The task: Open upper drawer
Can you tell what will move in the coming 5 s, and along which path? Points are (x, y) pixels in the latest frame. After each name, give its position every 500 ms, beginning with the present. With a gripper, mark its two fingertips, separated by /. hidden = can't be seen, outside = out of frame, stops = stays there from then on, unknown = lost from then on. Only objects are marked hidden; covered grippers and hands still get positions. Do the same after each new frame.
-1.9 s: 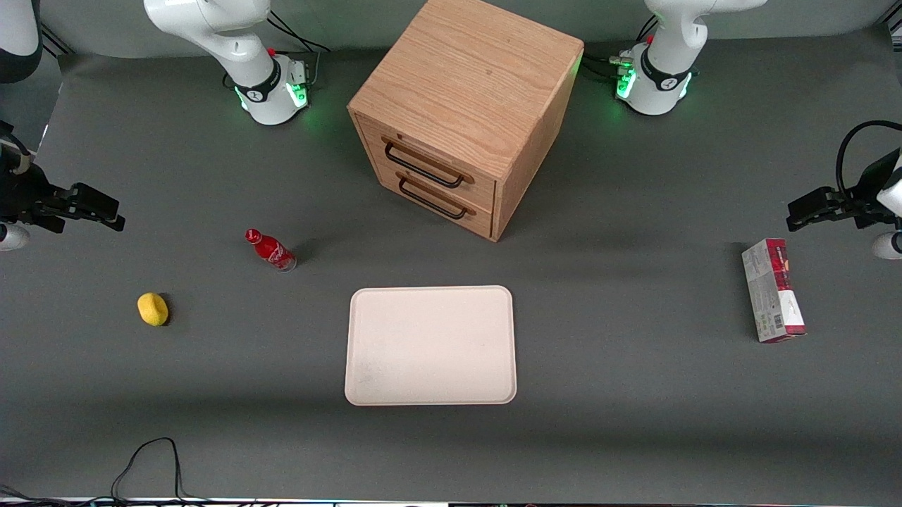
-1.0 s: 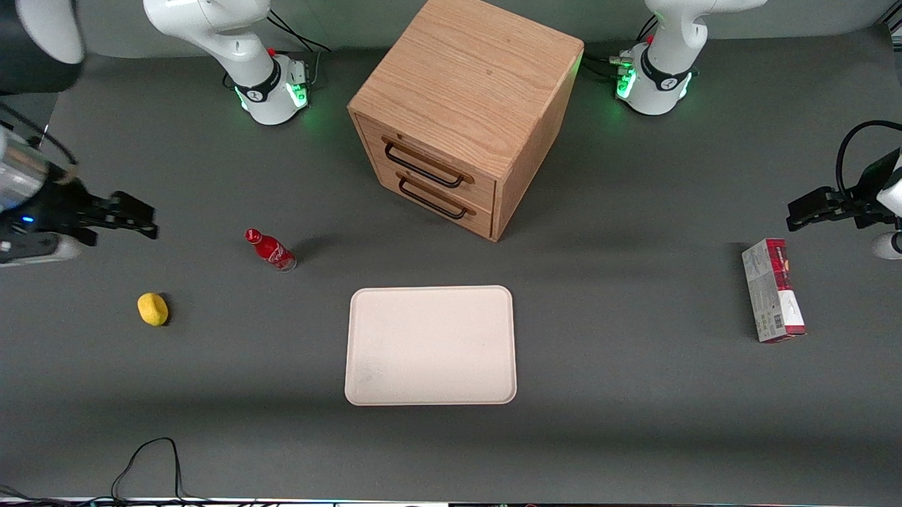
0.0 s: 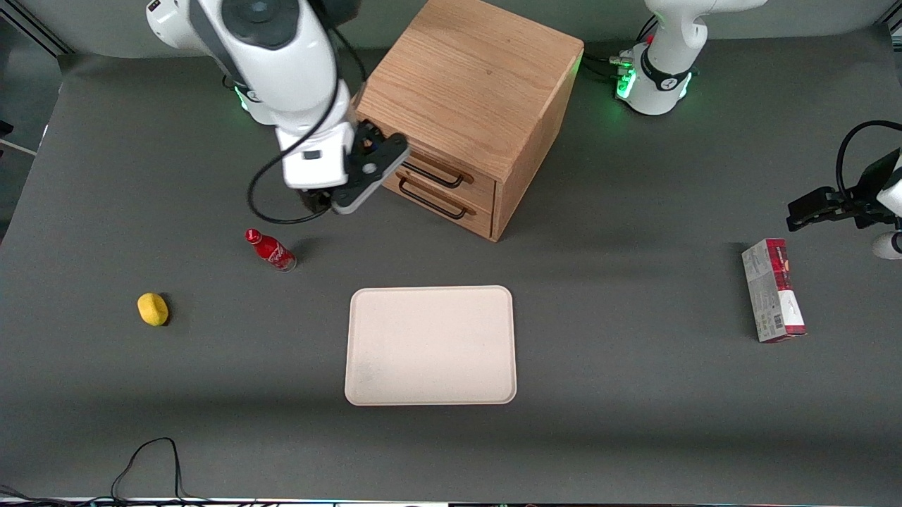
gripper: (338, 208)/(376, 170) (376, 191)/(403, 150) (386, 180)/(411, 136) (388, 179)/(413, 136) (398, 183)/(421, 143) (397, 191)/(420, 152) (397, 197)/(420, 159) (394, 204)/(418, 167) (394, 207)/(418, 170) (391, 218)/(416, 182) (384, 224)/(409, 189)

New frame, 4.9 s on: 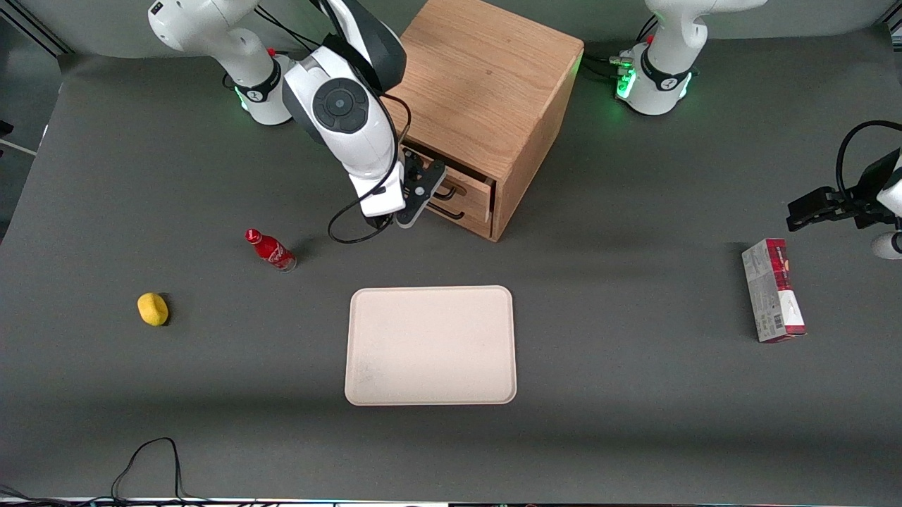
upper wooden drawer with black handle: (447, 135) (438, 148) (430, 161) (422, 174) (413, 187) (405, 201) (400, 209) stops
gripper: (389, 220)/(414, 184) (376, 237)/(403, 202) (366, 258)/(393, 223) (356, 270)/(385, 235) (343, 287)/(373, 251) (331, 299)/(361, 263) (326, 307)/(357, 271) (311, 308)/(345, 270) (255, 275)/(302, 240) (138, 257)/(197, 234) (89, 234)/(145, 228)

